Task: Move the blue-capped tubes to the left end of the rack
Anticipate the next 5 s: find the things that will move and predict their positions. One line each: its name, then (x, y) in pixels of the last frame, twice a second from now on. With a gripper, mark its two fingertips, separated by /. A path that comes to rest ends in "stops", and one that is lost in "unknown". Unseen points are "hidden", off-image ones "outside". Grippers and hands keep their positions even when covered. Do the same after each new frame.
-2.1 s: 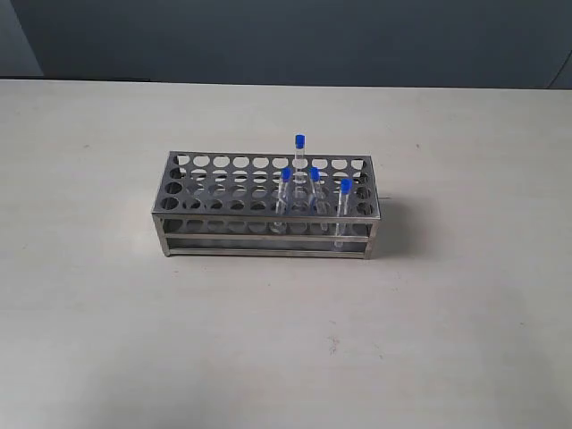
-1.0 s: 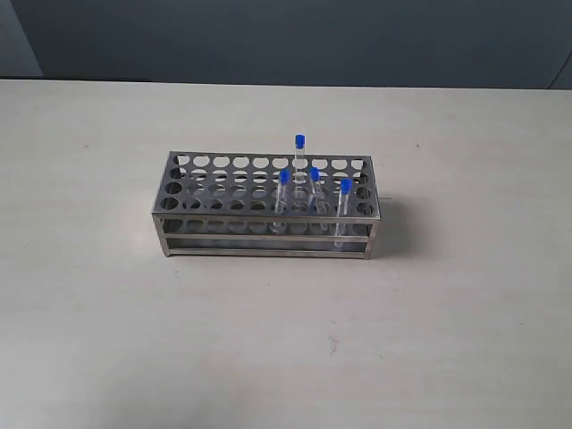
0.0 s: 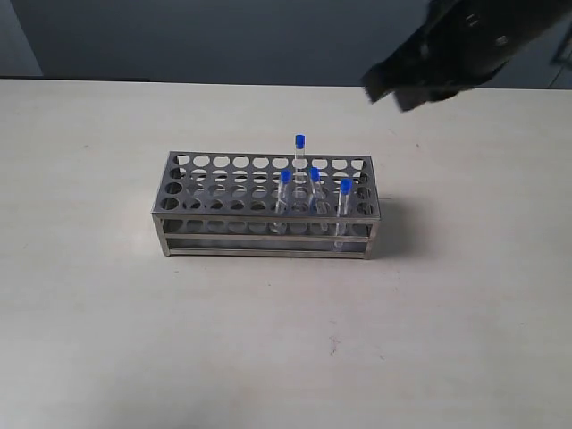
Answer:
blue-capped test tube: (341, 214) (341, 214) (342, 213) (342, 189) (308, 114) (200, 116) (183, 133) (172, 139) (183, 109) (196, 119) (196, 129)
robot's right gripper: (392, 103)/(396, 102) (325, 168)/(351, 154) (328, 196)/(349, 184) (336, 198)/(345, 192) (287, 85)/(298, 77) (177, 106)/(186, 99) (164, 129)/(172, 122) (162, 147)/(171, 140) (167, 108)/(176, 100) (189, 125)/(197, 118) (182, 144)/(191, 136)

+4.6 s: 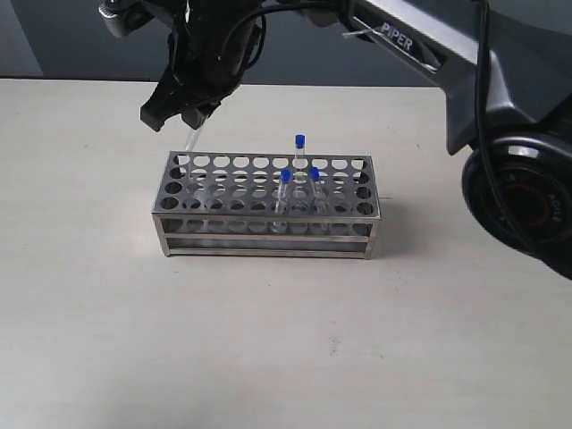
blue-capped test tube: (198, 122) (195, 131) (192, 140) (181, 146) (174, 156) (180, 171) stops
robot's right gripper: (186, 127)/(194, 119) (182, 144)/(191, 136) (176, 160)/(184, 153) (159, 146)/(167, 139) (155, 157)/(164, 150) (144, 172)/(168, 156) (143, 141)/(166, 125) (186, 124)/(210, 108) (256, 138)/(281, 121) (264, 185)/(288, 169) (273, 183)/(277, 181)

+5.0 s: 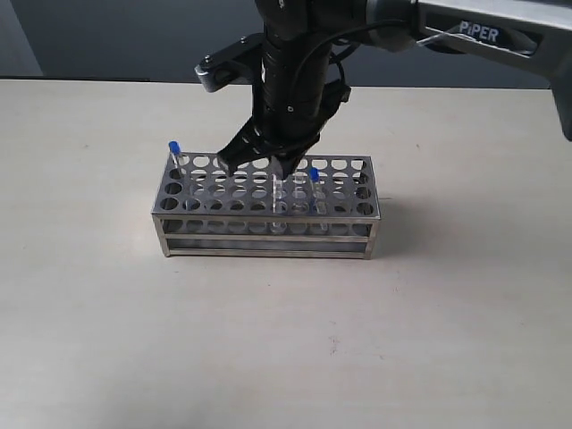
blue-capped test tube: (278, 199) (279, 201) (280, 202) (280, 202) (280, 202) (280, 202) (279, 178) (244, 142) (194, 144) (177, 155) (173, 158)
robot's right gripper: (273, 183)/(277, 181) (257, 184)/(279, 169) (257, 190)/(279, 174) (269, 186)/(290, 170) (265, 186)/(280, 175) (267, 203)/(284, 191) (271, 183)/(280, 176) (253, 143)/(263, 135) (181, 143)/(190, 135) (177, 161)/(186, 153) (158, 152)/(168, 145)

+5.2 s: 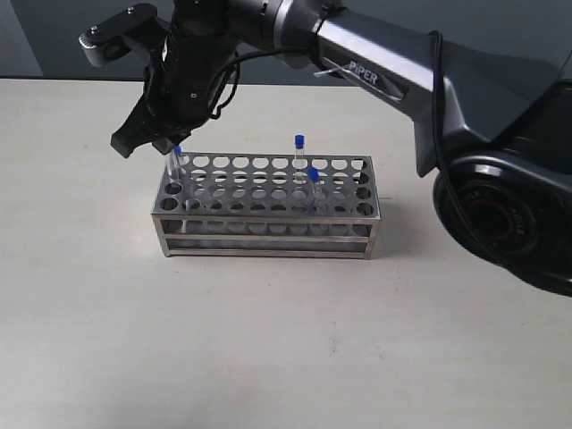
blue-capped test tube: (173, 164) (177, 180) (179, 186) stops
blue-capped test tube: (319, 199) (319, 199) (319, 199) (319, 199) (320, 199) (320, 175) (321, 133) (219, 143) (175, 154) (173, 170) (173, 182)
robot's right gripper: (153, 152)/(163, 145) (143, 186)/(171, 168) (185, 118)/(214, 97) (269, 157)/(297, 136) (292, 197)/(318, 176) (310, 190)/(319, 182) (311, 121)/(322, 113) (202, 123)/(213, 115) (163, 146)/(173, 138) (163, 174)/(172, 166) (146, 179)/(156, 172)

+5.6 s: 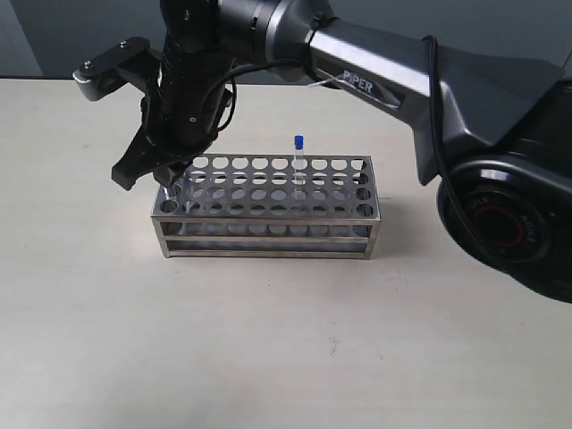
blue-capped test tube: (299, 170) (299, 170) (299, 170) (299, 170) (283, 166) (241, 158) (199, 149) (169, 163) (163, 192) (161, 177) (162, 172)
robot's right gripper: (156, 190)/(165, 183) (139, 196)/(166, 176) (222, 102)/(248, 81) (284, 148)/(310, 134) (291, 159)/(300, 154) (289, 107)/(299, 102) (220, 117)/(231, 109) (147, 135)/(159, 127) (148, 174)/(159, 166) (140, 168)/(151, 160) (155, 181)/(165, 173)

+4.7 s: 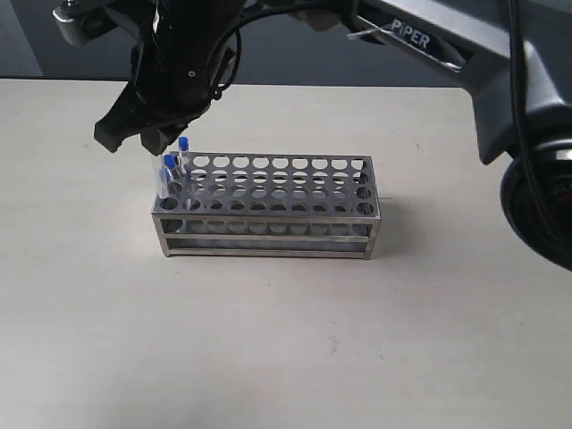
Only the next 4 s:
blue-capped test tube: (158, 162) (164, 179) (170, 197) (171, 212) stops
robot's right gripper: (143, 150)/(154, 142) (153, 179)/(163, 171) (165, 205)/(174, 197) (158, 217)/(190, 192) (156, 126)/(193, 100) outside outside outside outside

